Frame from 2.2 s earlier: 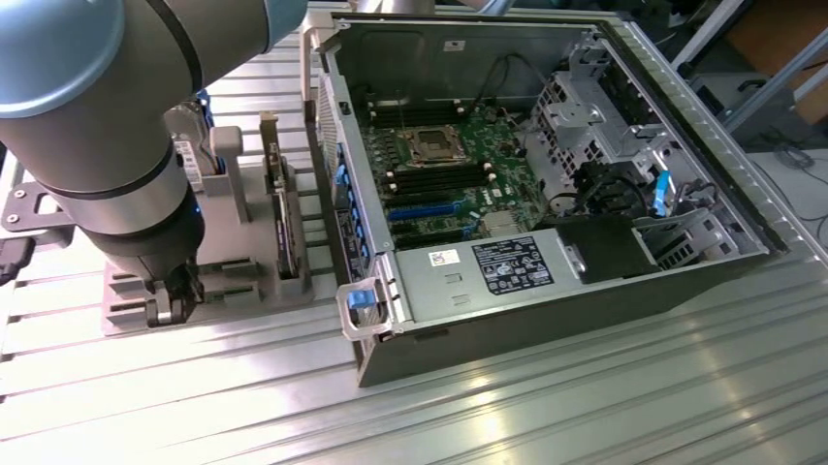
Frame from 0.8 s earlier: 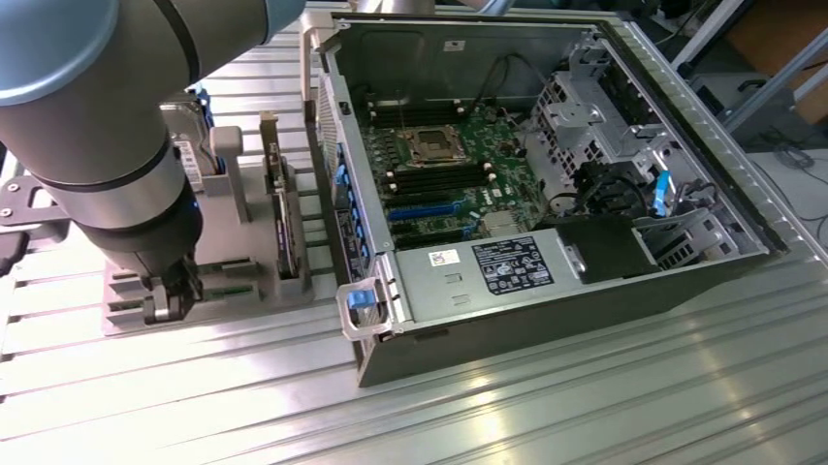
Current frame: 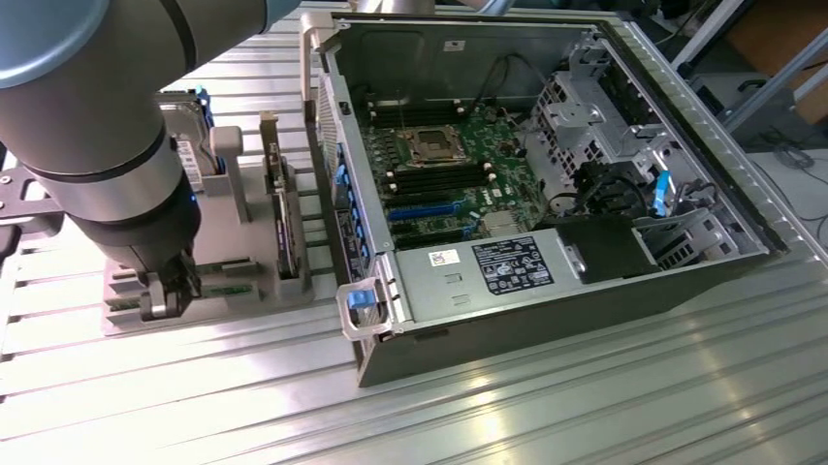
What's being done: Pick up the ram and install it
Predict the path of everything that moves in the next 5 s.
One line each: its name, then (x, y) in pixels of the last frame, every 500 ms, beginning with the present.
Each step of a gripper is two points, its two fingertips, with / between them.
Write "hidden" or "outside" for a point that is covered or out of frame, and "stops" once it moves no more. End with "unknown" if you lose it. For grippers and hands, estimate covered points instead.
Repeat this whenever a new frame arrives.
green RAM stick: (180, 296) (179, 295) (178, 293) (176, 291) (174, 289) (173, 287) (171, 285) (169, 283) (167, 280) (164, 278) (162, 275)
gripper: (184, 284)/(184, 286) (184, 283)/(184, 285) (182, 281)/(182, 283) (181, 279)/(181, 281) (180, 277)/(180, 279) (178, 275)/(178, 277) (177, 273)/(177, 275) (176, 271)/(176, 273) (174, 268)/(174, 270) (172, 265)/(172, 268) (170, 262)/(170, 264)

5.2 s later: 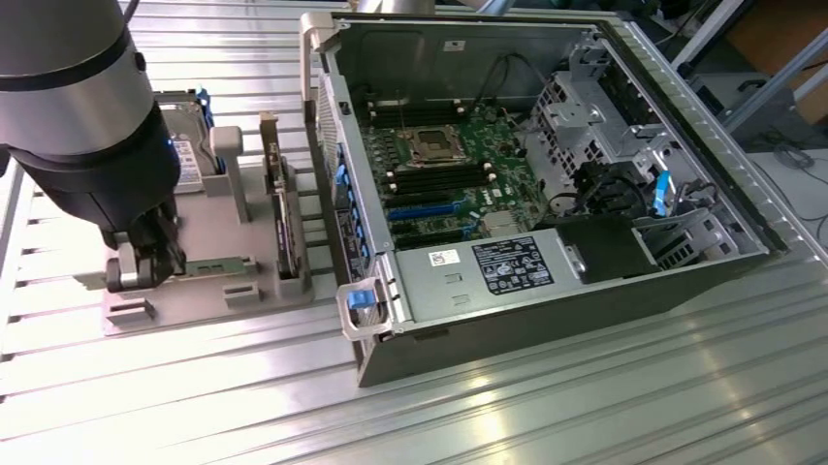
green RAM stick: (160, 274) (157, 269) (153, 265) (149, 260) (146, 255) (140, 250) (136, 247) (131, 243) (127, 239) (120, 232) (116, 229)
gripper: (169, 261)/(169, 263) (165, 256)/(165, 258) (161, 249)/(161, 251) (159, 246)/(159, 248) (155, 240)/(155, 243) (152, 237)/(152, 239) (149, 233)/(149, 235) (145, 229)/(145, 231) (141, 224)/(141, 226) (137, 219)/(136, 221) (133, 215)/(133, 218)

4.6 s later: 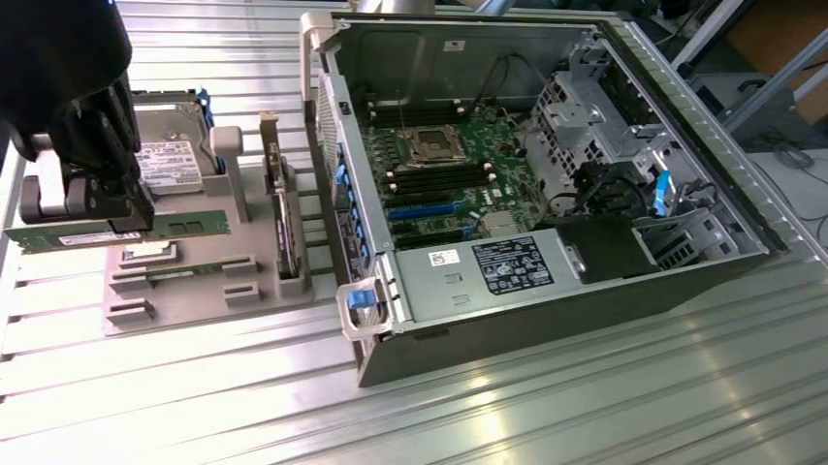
green RAM stick: (119, 231) (115, 229) (111, 225) (107, 220) (103, 215) (99, 210) (94, 204) (91, 190) (92, 180) (95, 172) (101, 171)
gripper: (135, 217)/(135, 220) (133, 215)/(133, 218) (130, 212)/(130, 214) (126, 206)/(125, 209) (122, 203)/(122, 206) (118, 197)/(117, 200) (112, 190)/(112, 192) (112, 177)/(112, 180) (113, 155)/(113, 158) (113, 155)/(113, 158) (124, 155)/(124, 157)

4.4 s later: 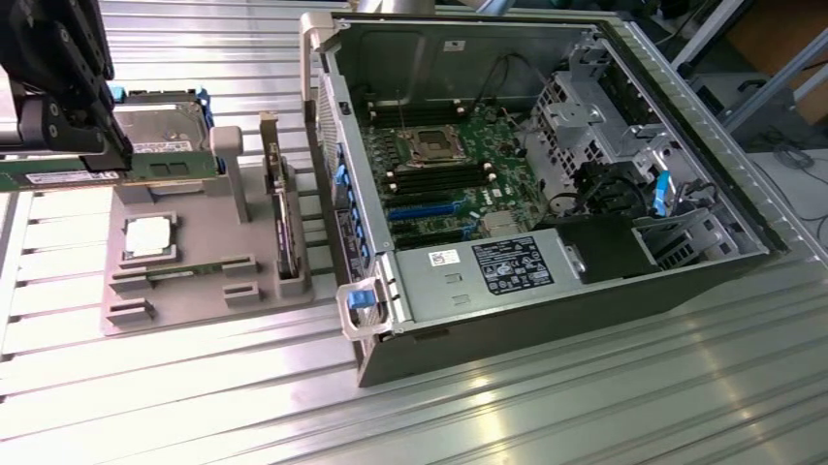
green RAM stick: (93, 172) (100, 171) (107, 171) (113, 170) (120, 169) (127, 169) (133, 168) (140, 167) (146, 167) (154, 166) (162, 166)
gripper: (113, 155)/(113, 158) (123, 155)/(122, 158) (127, 154)/(127, 157) (132, 154)/(132, 157) (139, 154)/(139, 156) (145, 153)/(145, 156) (152, 153)/(152, 156) (159, 152)/(159, 155) (166, 152)/(166, 155) (173, 151)/(173, 154) (181, 151)/(181, 153)

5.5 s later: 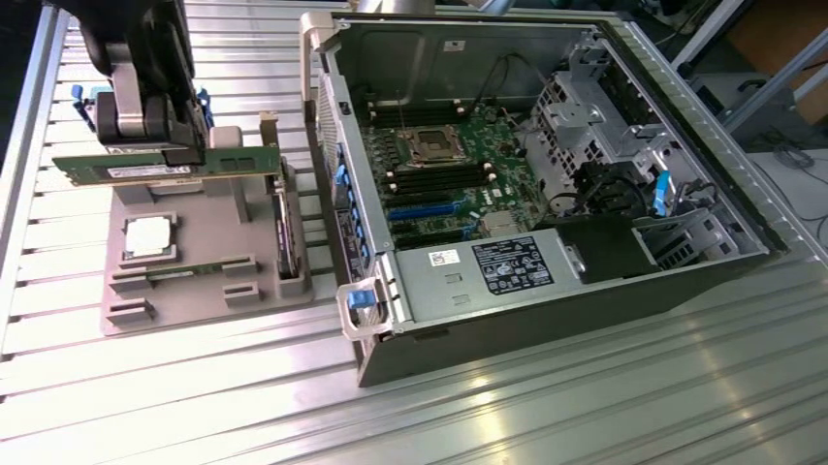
green RAM stick: (169, 165) (175, 165) (182, 165) (189, 164) (197, 164) (204, 163) (214, 162) (225, 161) (238, 160) (251, 160) (265, 159)
gripper: (189, 150)/(189, 153) (194, 150)/(194, 153) (202, 149)/(202, 152) (208, 149)/(208, 152) (216, 148)/(216, 151) (224, 148)/(224, 150) (234, 147)/(234, 150) (243, 146)/(243, 149) (257, 145)/(257, 148) (272, 145)/(272, 147) (284, 144)/(284, 146)

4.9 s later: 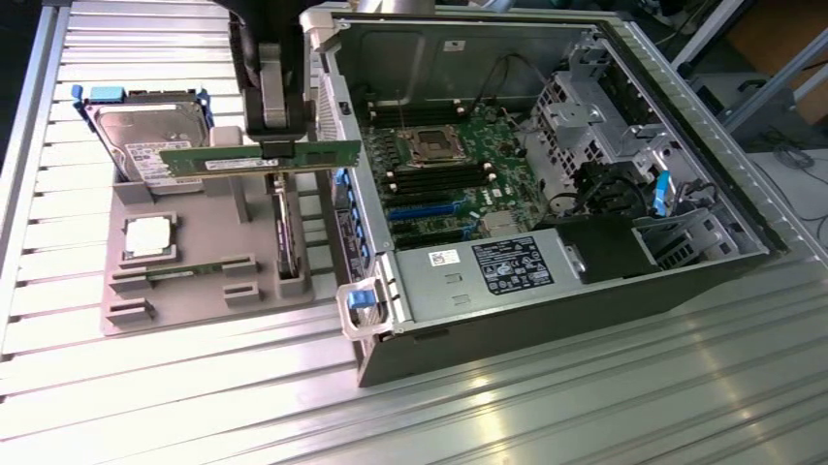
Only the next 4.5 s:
green RAM stick: (261, 159) (278, 158) (294, 157) (313, 155) (336, 153) (358, 151) (373, 150) (388, 149) (403, 147) (418, 146)
gripper: (281, 144)/(281, 146) (295, 143)/(295, 145) (309, 142)/(309, 144) (329, 141)/(329, 143) (350, 139)/(350, 142) (375, 138)/(376, 140) (390, 137)/(391, 139) (405, 136)/(406, 138) (417, 135)/(418, 137) (431, 134)/(432, 136)

